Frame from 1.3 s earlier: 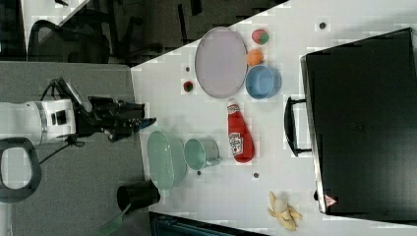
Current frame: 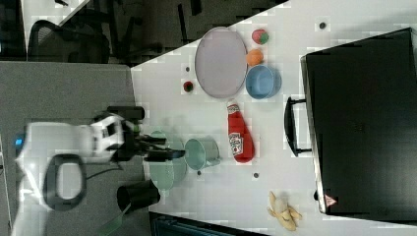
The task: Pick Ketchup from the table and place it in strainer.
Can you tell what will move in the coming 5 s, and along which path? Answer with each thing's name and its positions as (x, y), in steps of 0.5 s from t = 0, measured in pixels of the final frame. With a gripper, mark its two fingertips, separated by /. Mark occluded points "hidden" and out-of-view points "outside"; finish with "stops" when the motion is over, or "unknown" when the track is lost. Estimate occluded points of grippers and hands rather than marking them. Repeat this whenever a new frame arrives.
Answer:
red ketchup bottle: (240, 134) (240, 134) (239, 133) (239, 133) (238, 132) (208, 132) (178, 132) (156, 146) (139, 168) (149, 169) (165, 167)
robot gripper: (185, 153)/(166, 141) (205, 145)/(195, 143) (220, 143)/(211, 141) (234, 141)/(226, 139) (248, 139)/(242, 137) (218, 140)/(211, 138) (187, 141)/(180, 139) (164, 155)/(159, 153) (146, 176)/(143, 175) (153, 177)/(150, 176) (165, 174)/(161, 172)

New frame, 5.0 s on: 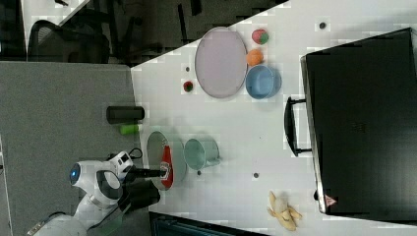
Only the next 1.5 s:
robot gripper: (166, 173)/(162, 172) (151, 157)/(139, 153) (155, 151)/(138, 136) (162, 149)/(144, 125)

